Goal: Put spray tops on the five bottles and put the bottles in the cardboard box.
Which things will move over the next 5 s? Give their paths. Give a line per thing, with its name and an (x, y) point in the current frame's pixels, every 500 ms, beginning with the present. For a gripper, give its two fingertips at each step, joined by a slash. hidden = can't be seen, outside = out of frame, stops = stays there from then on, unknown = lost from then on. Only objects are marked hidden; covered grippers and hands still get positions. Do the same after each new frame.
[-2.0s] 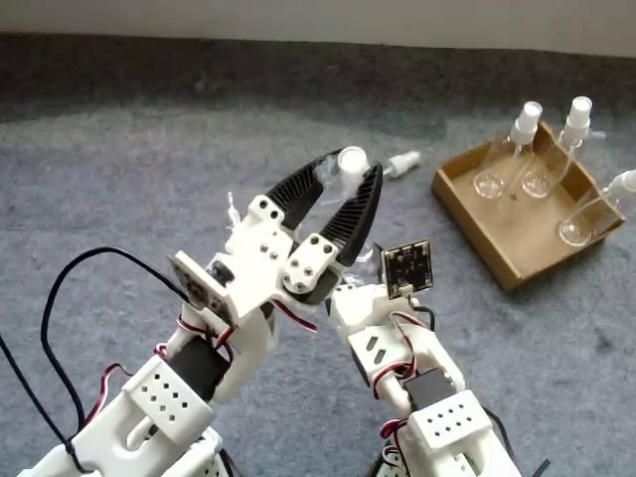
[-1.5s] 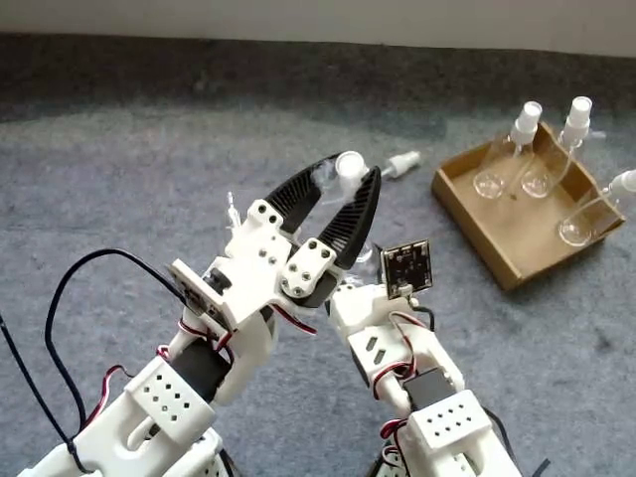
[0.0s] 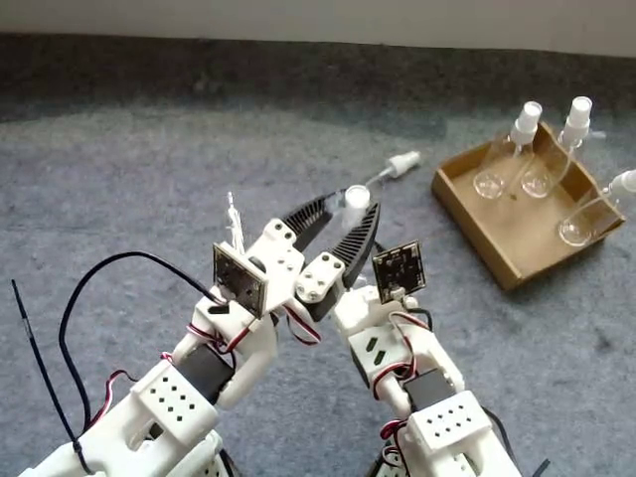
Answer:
white spray top: (354, 209) (353, 212) (353, 213) (353, 213) (353, 214) (352, 219) (347, 221) (341, 233) (341, 234) (342, 234) (348, 235)
clear plastic bottle: (357, 266) (361, 265) (371, 263) (371, 263) (366, 263) (365, 263) (367, 255) (357, 263) stops
left gripper: (345, 190)/(378, 203) (341, 193)/(376, 206) (341, 194)/(376, 207) (341, 194)/(376, 207) (343, 193)/(376, 208) (336, 203)/(373, 215) (323, 209)/(363, 217) (318, 221)/(359, 232) (320, 220)/(359, 233) (322, 220)/(361, 234) (306, 226)/(342, 240)
right gripper: (334, 257)/(375, 241) (336, 255)/(377, 240) (344, 253)/(387, 238) (344, 253)/(387, 238) (340, 254)/(383, 240) (339, 252)/(382, 237) (340, 239)/(385, 225) (327, 248)/(366, 226) stops

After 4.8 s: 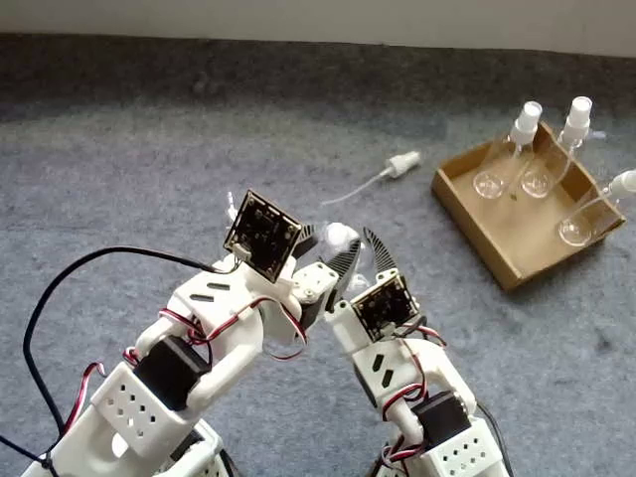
white spray top: (343, 238) (355, 231) (367, 223) (380, 216) (471, 167) (541, 138) (566, 149) (565, 148) (564, 146) (568, 150) (571, 157)
clear plastic bottle: (356, 265) (367, 261) (378, 256) (389, 251) (466, 211) (526, 184) (540, 190) (538, 189) (536, 187) stops
left gripper: (319, 225)/(359, 240) (285, 229)/(318, 241) (251, 234)/(277, 242) (218, 238)/(236, 243) (197, 256)/(218, 257) (189, 276)/(212, 275) (193, 281)/(214, 281) (194, 284)/(215, 284) stops
right gripper: (326, 251)/(364, 227) (336, 247)/(378, 224) (346, 243)/(392, 222) (357, 240)/(406, 220) (436, 195)/(490, 192) (500, 164)/(552, 174) (521, 170)/(562, 190) (521, 164)/(562, 186) (521, 158)/(561, 182) stops

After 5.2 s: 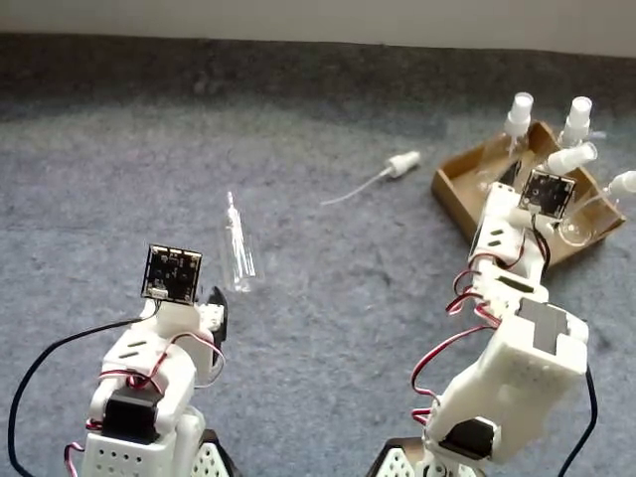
clear plastic bottle: (237, 247) (237, 247) (237, 247) (237, 247) (237, 247) (237, 247) (237, 247) (237, 247) (237, 247) (250, 248) (275, 231)
left gripper: (195, 285)/(216, 286) (195, 285)/(216, 286) (195, 285)/(216, 286) (195, 285)/(215, 286) (194, 285)/(214, 286) (194, 285)/(213, 286) (171, 285)/(190, 285) (132, 286)/(151, 284) (103, 287)/(122, 284) (94, 289)/(111, 286) (90, 282)/(107, 277)
right gripper: (521, 159)/(563, 187) (511, 175)/(562, 194) (509, 180)/(563, 199) (516, 174)/(570, 193) (527, 164)/(580, 181) (537, 154)/(590, 170) (468, 162)/(520, 168) (344, 182)/(396, 172) (245, 220)/(292, 200) (229, 253)/(267, 232) (256, 236)/(291, 220)

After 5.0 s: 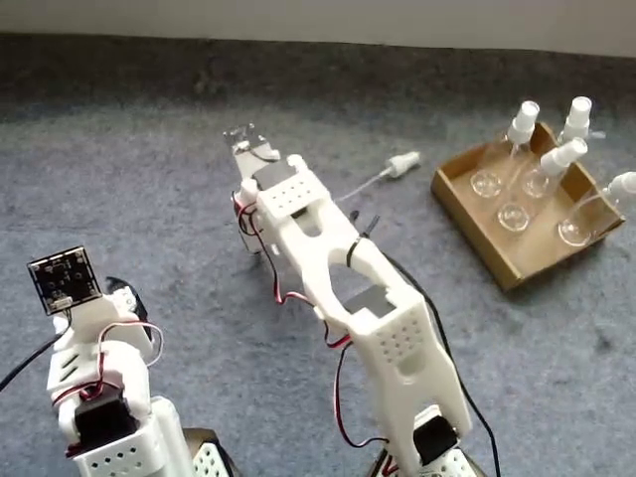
clear plastic bottle: (275, 231) (304, 179) (378, 165) (418, 227) (414, 261) (409, 296) hidden hidden hidden hidden (405, 308)
left gripper: (90, 282)/(107, 277) (93, 280)/(110, 275) (94, 279)/(111, 274) (94, 279)/(111, 274) (94, 279)/(111, 274) (94, 279)/(111, 274) (94, 279)/(111, 274) (94, 279)/(111, 274) (107, 275)/(125, 271) (112, 276)/(130, 272) (112, 276)/(130, 272)
right gripper: (256, 236)/(291, 220) (284, 179)/(324, 164) (355, 163)/(400, 150) (394, 210)/(442, 196) (388, 245)/(434, 231) (383, 280)/(426, 266) (383, 299)/(423, 285) (382, 303)/(422, 289) (382, 303)/(421, 289) (384, 314)/(423, 300) (386, 311)/(424, 296)

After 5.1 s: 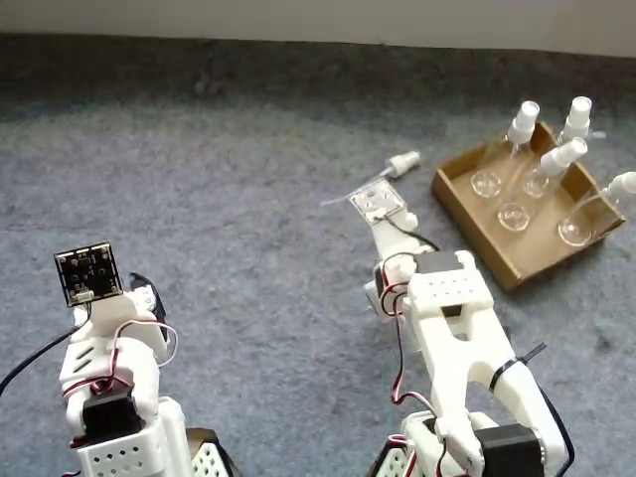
clear plastic bottle: (405, 308) (402, 291) (400, 285) hidden hidden hidden hidden hidden (456, 277) (477, 269) (487, 270)
left gripper: (112, 276)/(130, 272) (112, 276)/(130, 272) (112, 276)/(130, 272) (123, 273)/(141, 269) (133, 269)/(152, 266) (143, 265)/(163, 263) (162, 244)/(182, 252) (181, 222)/(200, 241) (229, 194)/(249, 223) (312, 166)/(332, 202) (361, 159)/(378, 198)
right gripper: (386, 308)/(424, 293) (383, 300)/(422, 286) (379, 290)/(418, 276) (390, 281)/(432, 269) (401, 272)/(445, 262) (412, 262)/(458, 255) (412, 267)/(460, 260) (411, 272)/(461, 265) (422, 273)/(474, 269) (445, 270)/(499, 271) (455, 270)/(507, 273)

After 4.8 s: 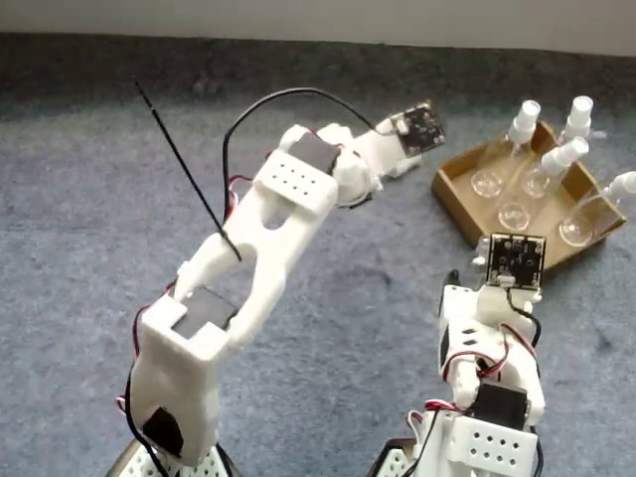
white spray top: (388, 173) hidden hidden hidden (401, 172) (401, 172) (401, 172) (401, 168) (401, 157) (400, 150) hidden
left gripper: (354, 158)/(372, 197) (371, 159)/(388, 200) (376, 161)/(395, 199) (381, 171)/(393, 197) (368, 166)/(377, 185) (339, 150)/(349, 168) (364, 148)/(378, 181) (387, 154)/(388, 187) (393, 151)/(391, 179) (395, 147)/(392, 168) (398, 145)/(395, 163)

